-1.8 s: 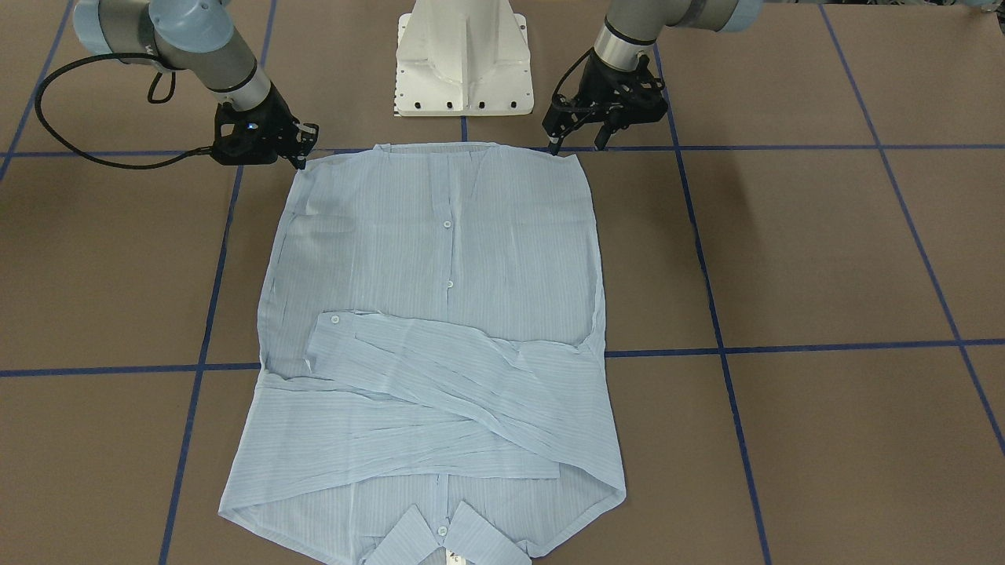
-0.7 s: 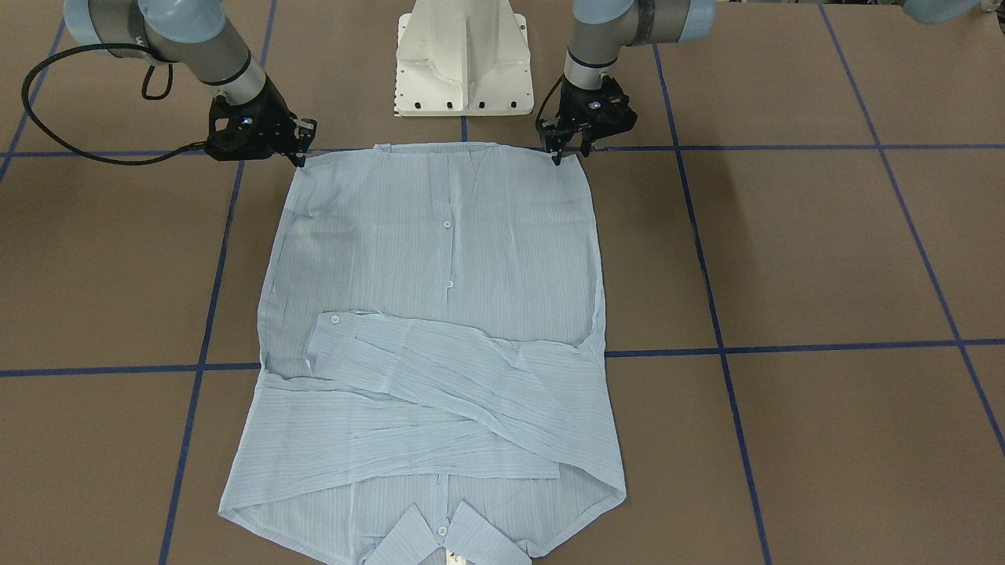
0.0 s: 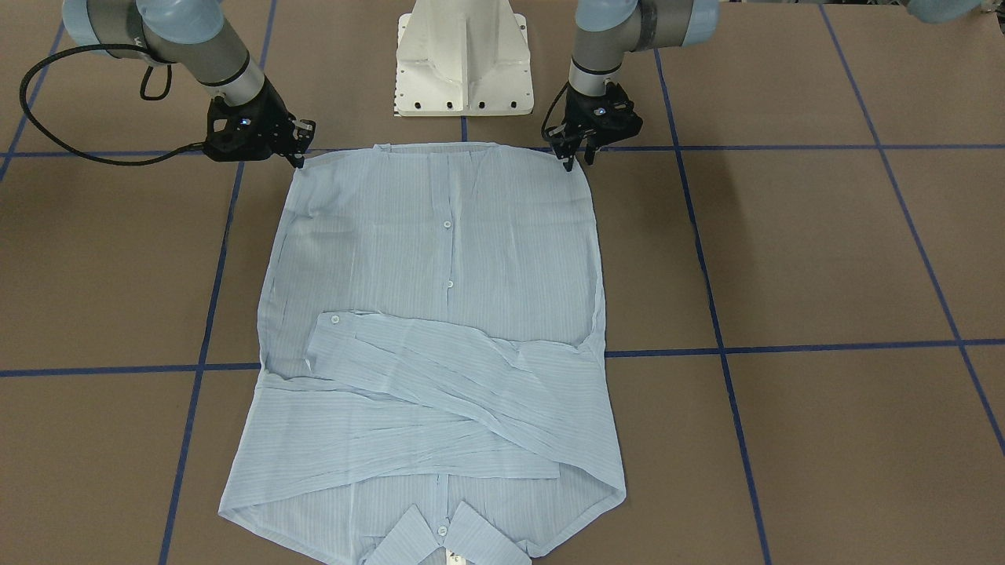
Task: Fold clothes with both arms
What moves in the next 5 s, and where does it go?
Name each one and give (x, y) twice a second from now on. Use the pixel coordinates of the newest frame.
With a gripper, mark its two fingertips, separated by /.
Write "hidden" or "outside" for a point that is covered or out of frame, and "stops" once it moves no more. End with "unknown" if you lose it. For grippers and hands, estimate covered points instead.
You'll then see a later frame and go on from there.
robot's left gripper: (587, 163)/(566, 169) (588, 164)/(569, 169) (585, 163)/(568, 168) (579, 166)/(572, 168) (576, 169)/(576, 169) (572, 159)/(572, 159) (587, 175)/(587, 175) (591, 181)/(591, 181) (592, 179)/(592, 179) (585, 167)/(585, 167) (580, 148)/(580, 148)
robot's right gripper: (301, 165)/(301, 165) (300, 165)/(300, 165) (299, 166)/(298, 166) (297, 166)/(297, 166) (294, 166)/(294, 166) (282, 164)/(282, 164) (274, 168)/(274, 168) (264, 175)/(264, 175) (257, 174)/(257, 174) (258, 166)/(258, 166) (264, 151)/(264, 151)

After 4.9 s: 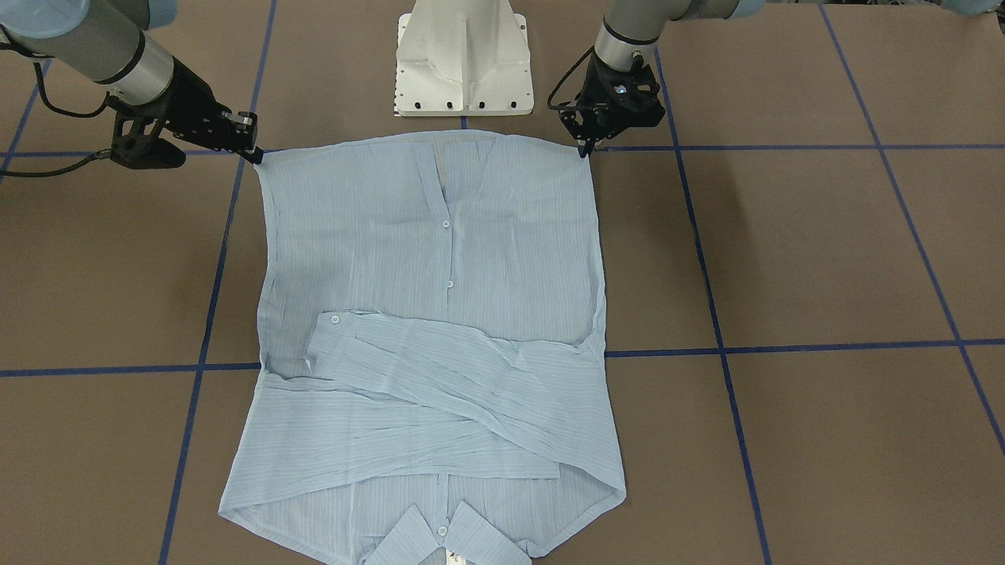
robot's left gripper: (581, 150)/(581, 150) (584, 136)/(584, 136) (583, 117)/(583, 117) (573, 107)/(573, 107) (578, 115)/(578, 115) (588, 127)/(588, 127) (593, 134)/(593, 134) (595, 138)/(595, 138) (598, 141)/(598, 141) stops
robot's right gripper: (263, 154)/(262, 154) (259, 143)/(258, 143) (248, 142)/(248, 142) (247, 140)/(246, 140) (237, 150)/(237, 150) (231, 155)/(231, 156) (228, 159)/(228, 159) (223, 160)/(223, 160) (219, 163)/(219, 163) stops

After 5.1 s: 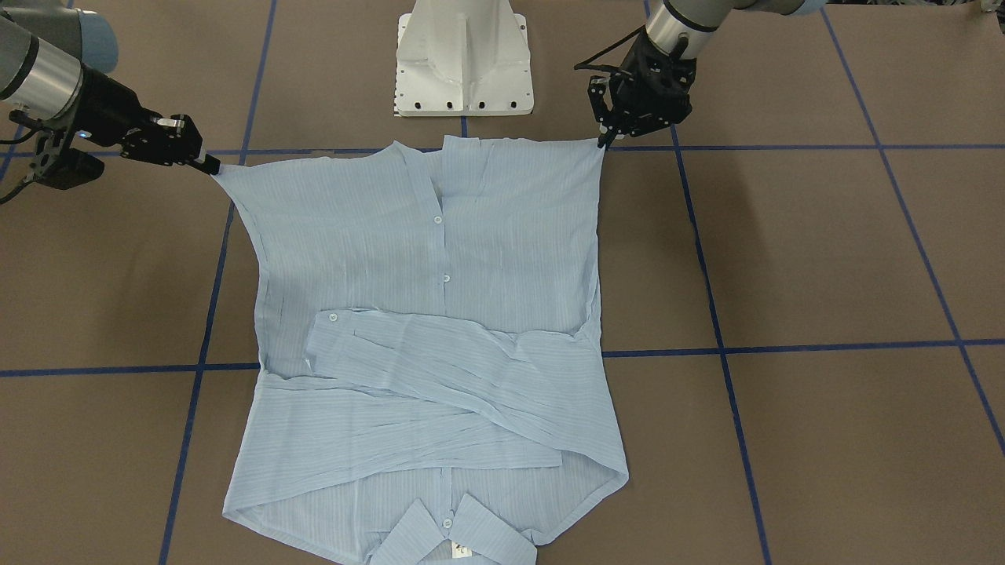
light blue button-up shirt: (426, 345) (427, 372) (428, 397) (429, 415) (430, 418) stops
robot's left gripper: (601, 147)/(601, 147) (600, 176)/(600, 176) (613, 246)/(613, 246) (638, 317)/(638, 317) (646, 377)/(646, 377) (652, 408)/(652, 408) (646, 432)/(646, 432) (643, 444)/(643, 444) (644, 452)/(644, 452) stops
robot's right gripper: (218, 170)/(218, 170) (206, 203)/(205, 204) (202, 269)/(202, 269) (189, 346)/(189, 346) (198, 412)/(197, 412) (214, 460)/(214, 460) (234, 461)/(233, 461) (221, 465)/(221, 465) (210, 482)/(210, 481) (222, 490)/(222, 490) (239, 485)/(223, 480)

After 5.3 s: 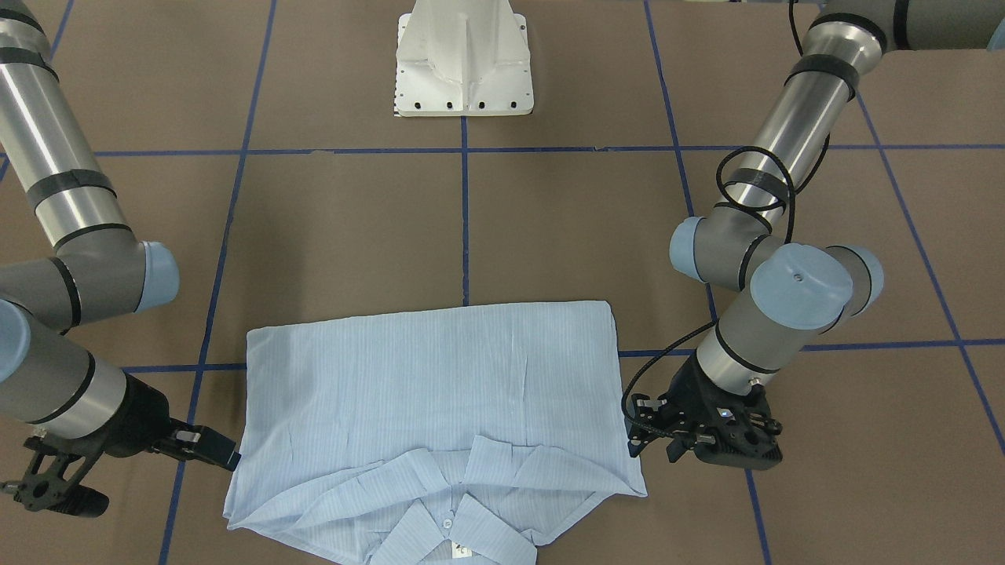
light blue button-up shirt: (433, 424) (433, 424) (433, 424) (433, 424) (426, 421) (396, 387) (343, 306) (315, 255) (318, 244) (321, 233) (323, 229)
robot's left gripper: (663, 456)/(633, 451) (681, 451)/(621, 443) (682, 447)/(623, 439) (683, 446)/(624, 439) (685, 445)/(626, 439) (692, 440)/(634, 434) (694, 430)/(638, 424) (695, 424)/(639, 418) (671, 408)/(616, 402) (569, 308)/(521, 306) (511, 244)/(464, 248)
robot's right gripper: (235, 465)/(194, 457) (264, 379)/(213, 378) (277, 346)/(232, 347) (271, 346)/(253, 346) (256, 344)/(256, 344) (217, 262)/(217, 263) (220, 133)/(219, 133) (270, 51)/(270, 51) (302, 57)/(282, 73) (269, 123)/(230, 153) (236, 172)/(195, 199)

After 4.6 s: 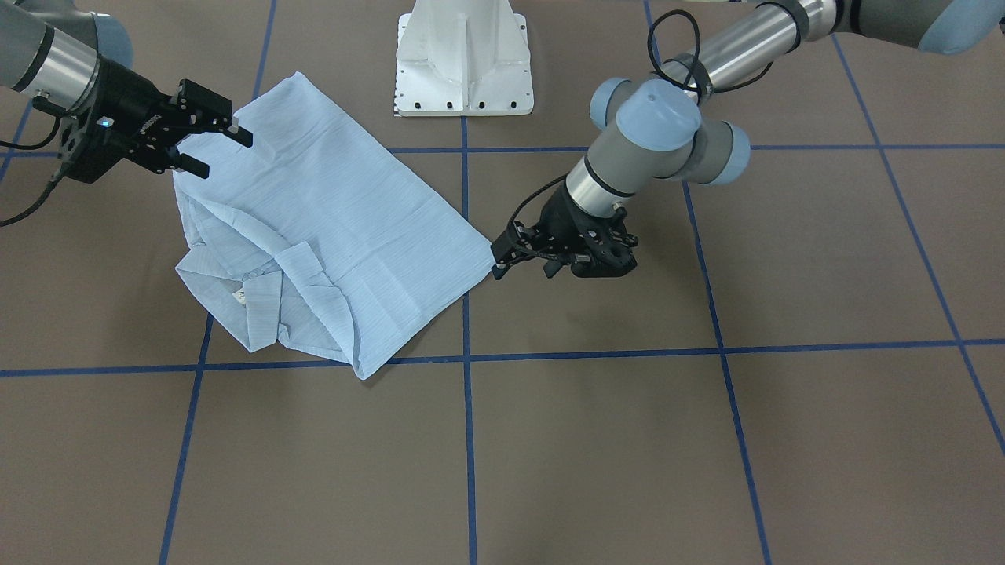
robot's left gripper: (547, 279)/(499, 279) (506, 240)/(461, 246) (502, 248)/(460, 255) (498, 251)/(463, 258) (486, 256)/(473, 258) (487, 256)/(476, 259) (505, 251)/(467, 259) (507, 250)/(466, 259) (505, 251)/(467, 260) (501, 252)/(468, 259) (495, 252)/(470, 258)
robot's right gripper: (254, 142)/(213, 171) (235, 178)/(193, 205) (235, 181)/(193, 208) (234, 184)/(192, 210) (233, 188)/(190, 213) stops

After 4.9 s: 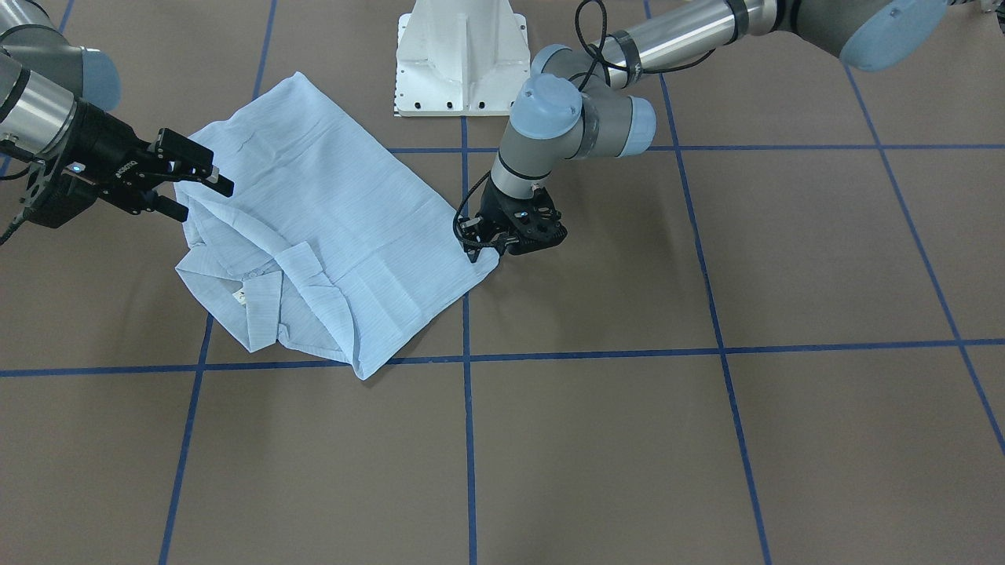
light blue button-up shirt: (324, 229) (341, 245) (359, 260) (386, 286) (428, 331) (430, 338) stops
robot's left gripper: (495, 253)/(470, 258) (484, 252)/(474, 254) (492, 273)/(492, 273) (550, 360)/(550, 360) (557, 451)/(557, 451) (550, 476)/(549, 476) (565, 479)/(540, 482) (570, 462)/(510, 468) (601, 363)/(544, 366) (575, 219)/(532, 222) (542, 176)/(505, 179)
robot's right gripper: (232, 193)/(190, 216) (231, 194)/(189, 217) (227, 193)/(185, 217) (221, 194)/(179, 217) (218, 199)/(175, 222) (217, 204)/(174, 226) (219, 204)/(176, 227) (218, 200)/(175, 223) (216, 196)/(174, 218) (225, 183)/(183, 206) (235, 175)/(192, 195)

